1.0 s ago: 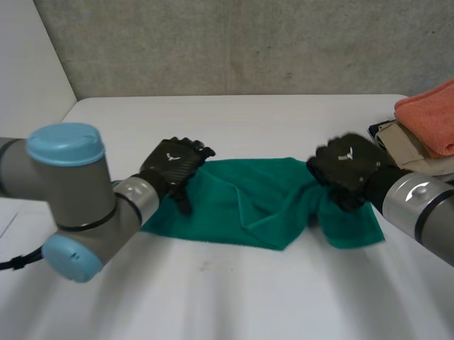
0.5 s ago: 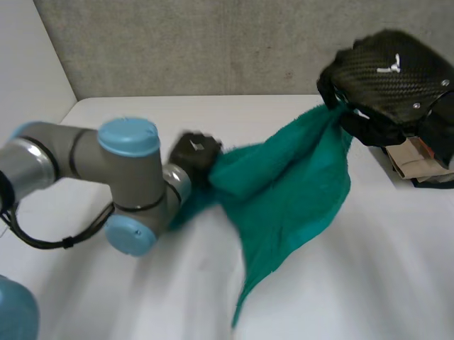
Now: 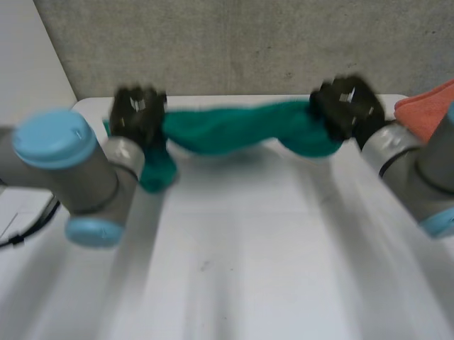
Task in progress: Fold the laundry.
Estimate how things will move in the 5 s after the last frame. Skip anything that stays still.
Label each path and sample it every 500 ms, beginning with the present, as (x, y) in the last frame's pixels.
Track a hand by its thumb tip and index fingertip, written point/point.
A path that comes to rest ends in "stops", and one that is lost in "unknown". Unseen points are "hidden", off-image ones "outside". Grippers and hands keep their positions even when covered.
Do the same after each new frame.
green towel: (227, 135) (221, 187) (222, 177) (223, 167) (222, 148) (227, 143) (236, 148) (245, 152) (223, 155) (202, 60) (213, 172)
left robot hand: (155, 142)/(163, 113) (133, 208)/(150, 142) (127, 179)/(140, 137) (122, 149)/(130, 131) (116, 194)/(122, 172) (118, 205)/(122, 182) (127, 192)/(128, 173) (135, 180)/(133, 164) (102, 132)/(105, 113) (37, 11)/(41, 0) (104, 198)/(109, 180)
right robot hand: (332, 135)/(314, 112) (328, 209)/(296, 152) (325, 175)/(302, 138) (321, 142)/(308, 125) (323, 172)/(309, 152) (315, 149)/(304, 128) (300, 90)/(296, 69) (285, 32)/(287, 11) (309, 75)/(302, 56) (338, 18)/(333, 4) (328, 210)/(310, 187)

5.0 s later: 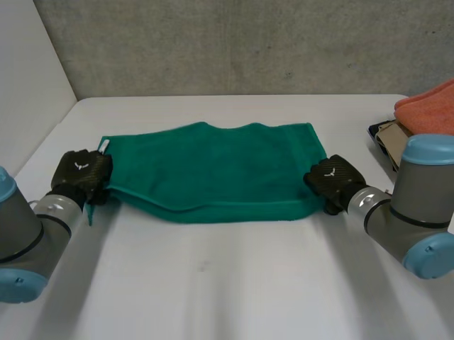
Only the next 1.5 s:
green towel: (213, 172) (216, 170) (220, 185) (234, 237)
left robot hand: (104, 198)/(109, 180) (92, 188)/(96, 171) (93, 211)/(100, 193) (89, 280)/(106, 259)
right robot hand: (328, 210)/(310, 187) (343, 211)/(321, 170) (351, 221)/(334, 202) (399, 261)/(365, 235)

